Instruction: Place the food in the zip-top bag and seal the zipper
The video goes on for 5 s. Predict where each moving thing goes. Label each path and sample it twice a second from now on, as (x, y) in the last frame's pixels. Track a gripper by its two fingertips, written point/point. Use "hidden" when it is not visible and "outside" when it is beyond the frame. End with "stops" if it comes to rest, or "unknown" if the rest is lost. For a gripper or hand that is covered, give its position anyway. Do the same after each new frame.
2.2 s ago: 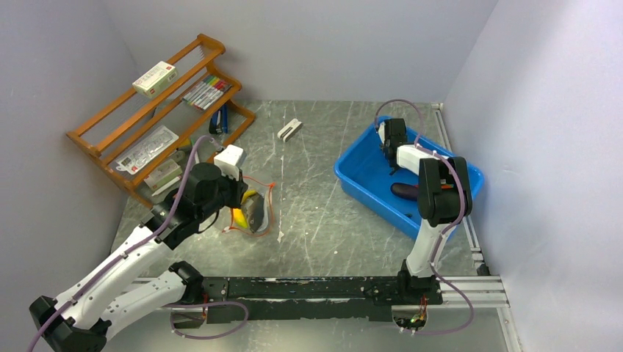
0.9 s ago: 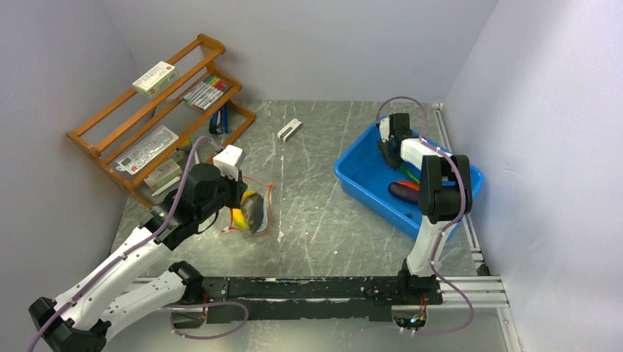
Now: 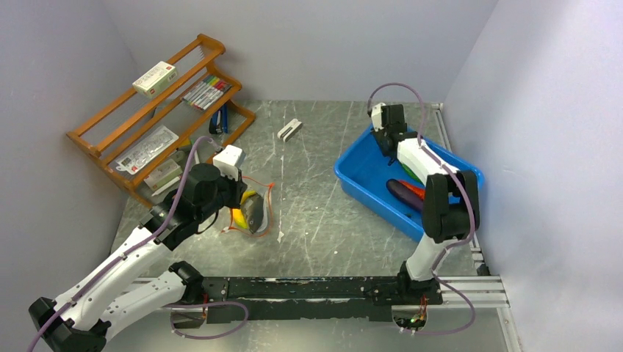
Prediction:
clear zip-top bag with orange zipper: (250, 208) (255, 205) (260, 202) (265, 199) (269, 198) stops
green chili pepper: (406, 168) (378, 159) (347, 152) (319, 154) (298, 172) (282, 184) (276, 189) (275, 197) (272, 198) (269, 197) (267, 201)
yellow banana: (241, 209) (246, 207) (252, 205) (257, 204) (261, 205) (262, 207) (267, 209) (273, 208) (278, 205) stops
grey toy fish: (254, 212) (260, 210) (266, 208) (272, 207) (276, 208) (278, 210) (281, 211) stops
robot's left gripper: (245, 184)/(246, 185) (248, 186)/(249, 186) (255, 175)/(257, 176) (262, 173)/(263, 173) (264, 174)/(265, 174) (267, 176)/(268, 177) stops
robot's right gripper: (387, 149)/(392, 146) (369, 134)/(375, 132) (339, 126)/(344, 122) (323, 149)/(325, 142) (301, 174)/(300, 166) (281, 184)/(281, 177) (274, 194)/(274, 187) (276, 200)/(276, 193) stops

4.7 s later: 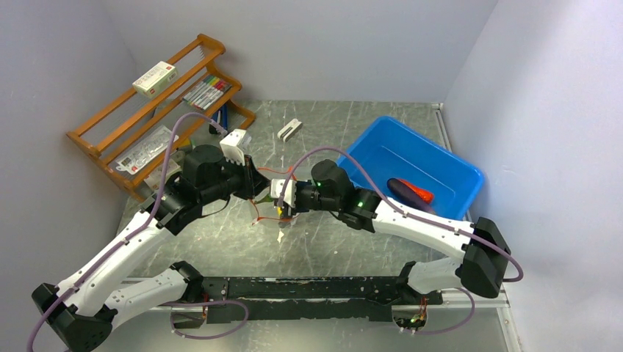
clear zip-top bag with orange zipper: (274, 197) (272, 200) (268, 203) (266, 198) (264, 192) (262, 188) (264, 193) (264, 194) (259, 193) (268, 188) (271, 191)
yellow banana: (281, 204) (272, 205) (260, 206) (262, 200) (269, 192) (274, 187) (268, 192) stops
grey toy fish: (285, 209) (280, 210) (273, 211) (270, 210) (267, 208) (266, 208) (269, 211) (269, 211) (265, 208) (274, 200) (276, 199)
robot's left gripper: (269, 181)/(270, 181) (267, 181)/(269, 181) (262, 183)/(263, 183) (260, 182)/(262, 182) (258, 182)/(260, 182) (244, 172)/(245, 172) (247, 177)/(250, 178) (249, 185)/(251, 186) (245, 173)/(246, 173) (244, 181)/(257, 185) (243, 191)/(261, 194)
robot's right gripper: (276, 198)/(277, 191) (277, 203)/(278, 190) (270, 183)/(277, 169) (278, 189)/(290, 180) (283, 183)/(284, 183) (272, 164)/(272, 163) (270, 168)/(271, 167) (271, 169)/(272, 168) (266, 167)/(266, 166) (279, 163)/(279, 163) (283, 162)/(283, 162)

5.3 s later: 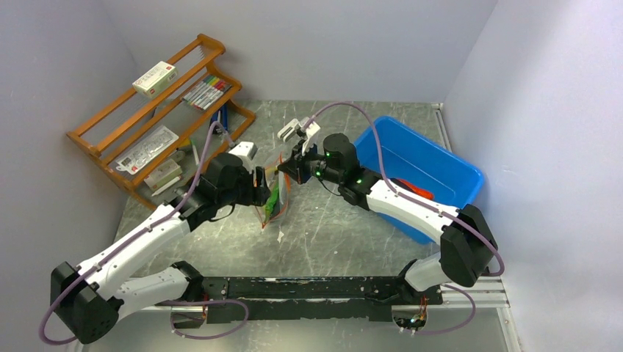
purple eggplant: (411, 198) hidden hidden (411, 198) (411, 198) (411, 198) (411, 198) (412, 198) (411, 195) (405, 182) (392, 163)
robot's left gripper: (252, 189)/(270, 192) (261, 176)/(263, 176) (259, 174)/(261, 175) (258, 180)/(259, 180) (259, 181)/(261, 182) (264, 186)/(265, 187) (266, 186)/(268, 186) (266, 189)/(267, 189) (267, 185)/(269, 185) (267, 187)/(268, 187) (272, 167)/(273, 168)
robot's right gripper: (278, 166)/(279, 166) (275, 165)/(278, 161) (309, 142)/(323, 132) (372, 143)/(392, 141) (388, 164)/(411, 172) (418, 177)/(430, 192) (407, 178)/(424, 185) (398, 189)/(418, 184) (394, 191)/(406, 185) (383, 176)/(396, 170) (387, 137)/(403, 134)

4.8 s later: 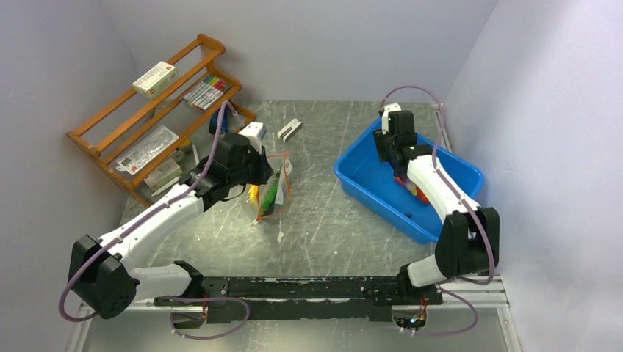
clear zip-top bag with orange zipper: (272, 188) (271, 187) (274, 187) (275, 191) (275, 194) (276, 198) (278, 200) (280, 200) (279, 200) (275, 201) (274, 202)
green chili pepper: (271, 195) (268, 196) (271, 197) (271, 202) (271, 205) hidden (270, 217) hidden hidden (273, 215) (272, 217)
purple eggplant: (400, 172) (376, 144) (339, 156) (302, 186) (281, 203) (275, 204) (278, 204) (281, 201) (279, 200) (272, 202) (272, 204)
yellow banana: (257, 189) (257, 189) (263, 187) (265, 189) stops
robot's left gripper: (271, 171)/(272, 171) (272, 169)/(273, 170) (273, 166)/(275, 166) (276, 171)/(277, 171) (275, 177)/(276, 177) (275, 180)/(276, 181) (274, 184)/(275, 184) (274, 184)/(275, 184) (274, 184)/(275, 184) (271, 184)/(272, 184) (268, 186)/(269, 186)
robot's right gripper: (385, 152)/(399, 148) (365, 132)/(380, 128) (329, 159)/(338, 144) (292, 199)/(293, 178) (271, 218)/(270, 197) (273, 219)/(269, 202) (274, 214)/(269, 198) (282, 209)/(276, 193) (289, 210)/(283, 191) (284, 199)/(288, 177) (311, 165)/(328, 156)

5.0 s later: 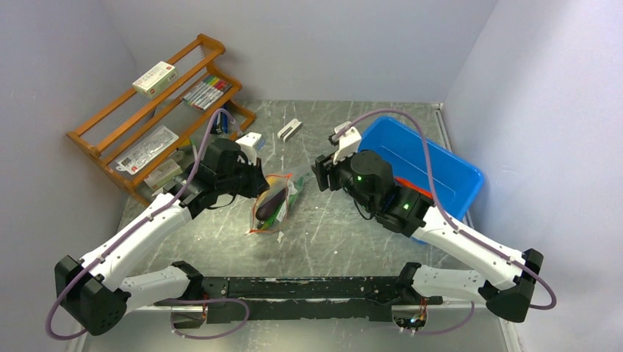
orange-red carrot: (415, 191) hidden hidden (415, 191) (415, 191) (415, 191) (416, 191) (416, 191) (414, 191) (409, 187) (402, 181)
robot's right gripper: (313, 165)/(330, 156) (374, 162)/(395, 164) (391, 174)/(417, 187) (400, 179)/(420, 198) (385, 171)/(402, 187) (395, 150)/(419, 156) (401, 173)/(416, 170) (402, 180)/(415, 177) (401, 181)/(411, 178) (399, 178)/(404, 176) (385, 159)/(391, 157)

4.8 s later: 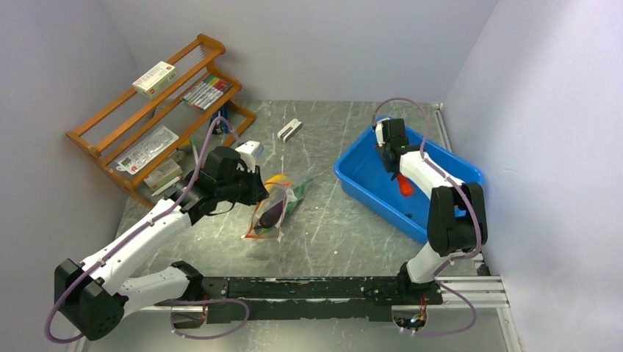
orange-red carrot: (402, 181) hidden (347, 162) (309, 190) (281, 208) (268, 207) (268, 200) (275, 194) (282, 187) (286, 191) (290, 196)
robot's right gripper: (392, 165)/(397, 163) (371, 145)/(376, 142) (334, 153)/(338, 148) (298, 189)/(300, 182) (272, 214)/(271, 207) (255, 218)/(253, 212) (257, 208)/(255, 202) (269, 201)/(267, 194) (275, 202)/(272, 189) (275, 198)/(278, 183) (310, 149)/(328, 142)

